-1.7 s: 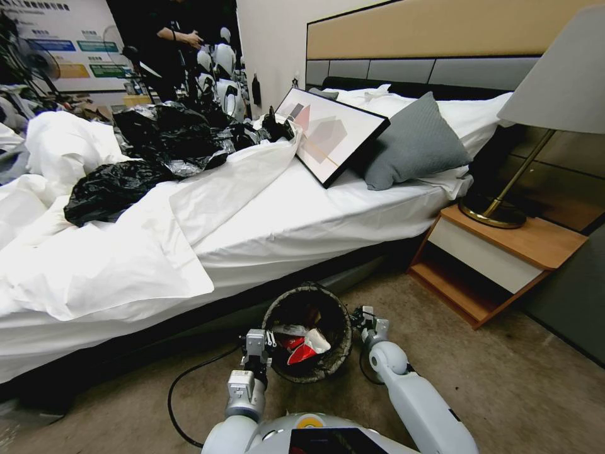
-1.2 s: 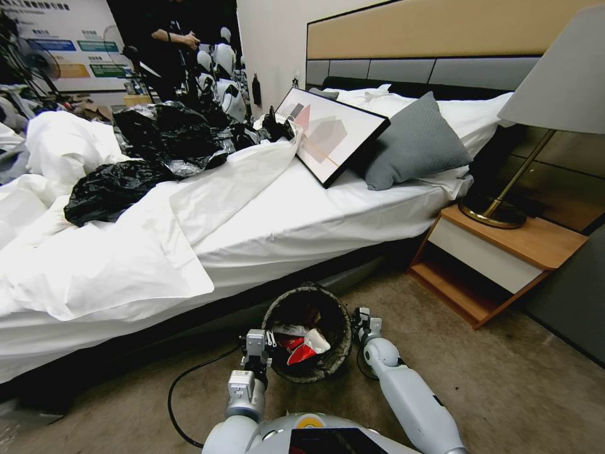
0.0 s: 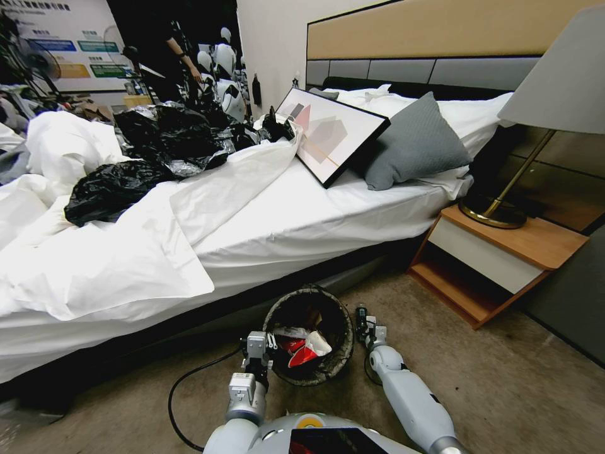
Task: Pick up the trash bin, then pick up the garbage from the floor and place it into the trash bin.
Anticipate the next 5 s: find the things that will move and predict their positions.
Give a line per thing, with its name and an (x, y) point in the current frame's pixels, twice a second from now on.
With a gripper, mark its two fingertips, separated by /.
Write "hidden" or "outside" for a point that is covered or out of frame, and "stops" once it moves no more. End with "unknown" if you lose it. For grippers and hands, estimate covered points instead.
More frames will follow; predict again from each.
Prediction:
plastic bottle with green label: (361, 322) (368, 305) (365, 275) (350, 250) (329, 287) (321, 307) (319, 313) (316, 315) stops
robot's right gripper: (364, 322)/(357, 321) (369, 314)/(363, 313) (376, 269)/(369, 268) (348, 249)/(339, 255) (323, 296)/(315, 303) (324, 306)/(317, 313) (321, 314)/(312, 322) (330, 310)/(306, 332) (331, 307)/(303, 335) (372, 262)/(332, 280) (411, 260)/(368, 266)

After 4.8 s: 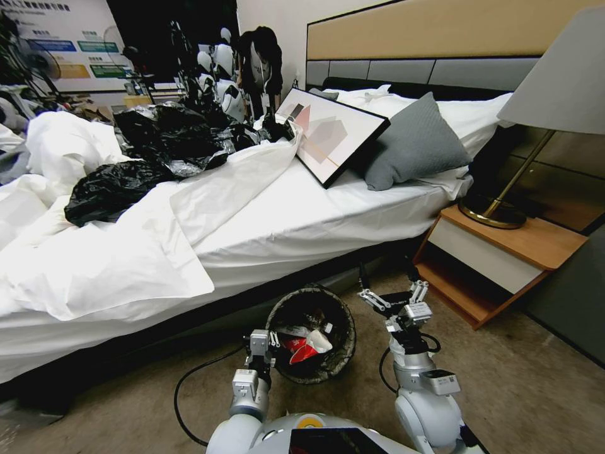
robot's right gripper: (402, 257)/(358, 265) (417, 274)/(376, 278) (413, 276)/(373, 280) (412, 274)/(372, 278) (408, 273)/(368, 278) (408, 273)/(368, 279) (409, 277)/(370, 283) (399, 300)/(362, 308) (401, 326)/(367, 332) (409, 348)/(380, 355) (416, 358)/(390, 365)

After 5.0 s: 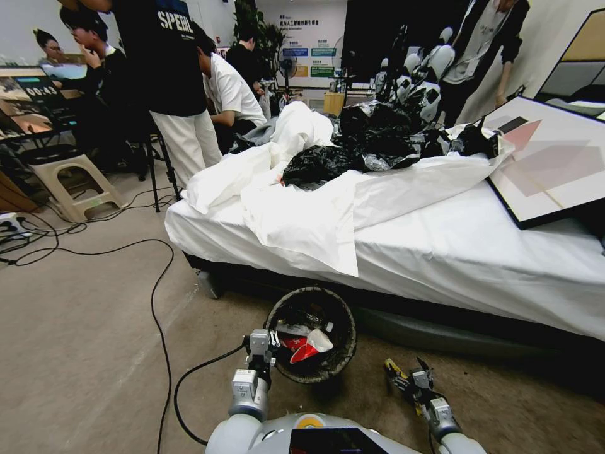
yellow snack wrapper: (403, 383) (401, 384) (399, 384) (399, 382) (399, 381) (391, 359) (373, 321) (349, 311) (334, 316) (325, 319) (321, 326)
robot's right gripper: (416, 358)/(390, 365) (419, 367)/(393, 373) (410, 376)/(389, 382) (401, 376)/(394, 378) (396, 375)/(396, 375) (394, 358)/(394, 358) (371, 310)/(371, 310) (344, 308)/(344, 308) (330, 322)/(330, 322) (325, 320)/(325, 320) (327, 317)/(317, 327)

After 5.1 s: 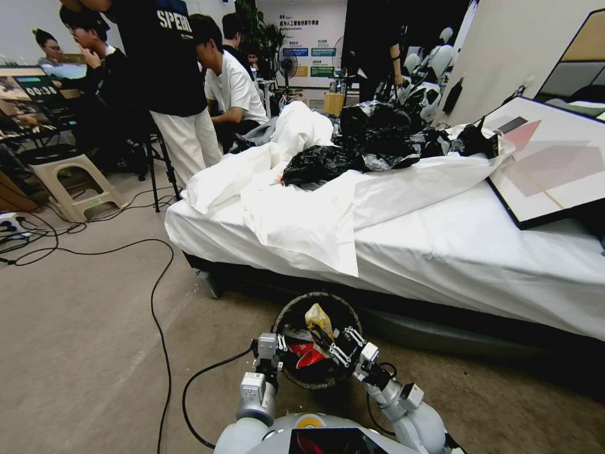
yellow snack wrapper: (320, 327) (316, 327) (312, 327) (311, 328) (308, 329) stops
robot's right gripper: (328, 317)/(316, 329) (337, 314)/(313, 339) (340, 308)/(314, 336) (395, 262)/(354, 280) (430, 272)/(388, 279) (428, 278)/(387, 285) (426, 278)/(386, 285) (425, 279)/(385, 286) (419, 282)/(380, 289) stops

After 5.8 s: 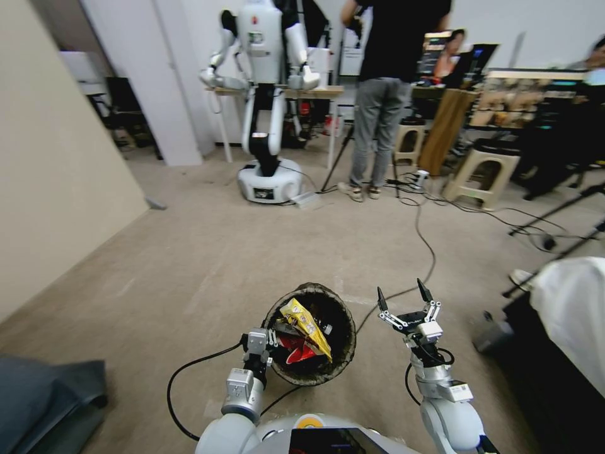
trash bin with black liner: (309, 335) (311, 338) (307, 333) (293, 329) (274, 331) (272, 332) (272, 330) (268, 326) stops
plastic bottle with green label: (313, 319) (315, 322) (312, 317) (299, 315) (282, 321) (280, 320) stops
yellow snack wrapper: (305, 326) (308, 329) (304, 325) (290, 321) (272, 323) (269, 324) (269, 322) (267, 317) stops
robot's left gripper: (272, 316)/(272, 316) (275, 318)/(275, 318) (273, 317)/(273, 317) (253, 314)/(253, 314) (241, 325)/(241, 325) (241, 334)/(241, 334) (242, 333)/(247, 332) (236, 333)/(256, 326) (232, 329)/(259, 320) (225, 310)/(256, 305) (212, 291)/(249, 291)
robot's right gripper: (417, 281)/(378, 289) (414, 281)/(376, 290) (414, 282)/(376, 291) (412, 283)/(375, 293) (409, 284)/(372, 295) (406, 287)/(369, 298) (402, 289)/(366, 301) (397, 292)/(362, 306) (393, 294)/(359, 308) (399, 290)/(363, 302) (417, 288)/(378, 291)

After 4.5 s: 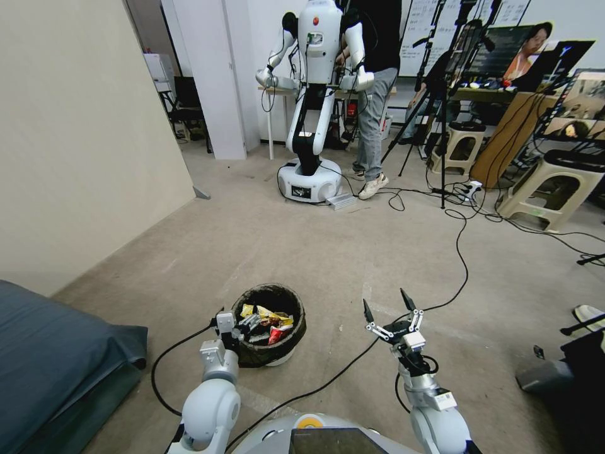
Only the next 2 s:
robot's left gripper: (225, 310)/(256, 305) (212, 291)/(249, 291) (218, 290)/(255, 292) stops
robot's right gripper: (399, 290)/(363, 302) (417, 288)/(378, 291) stops

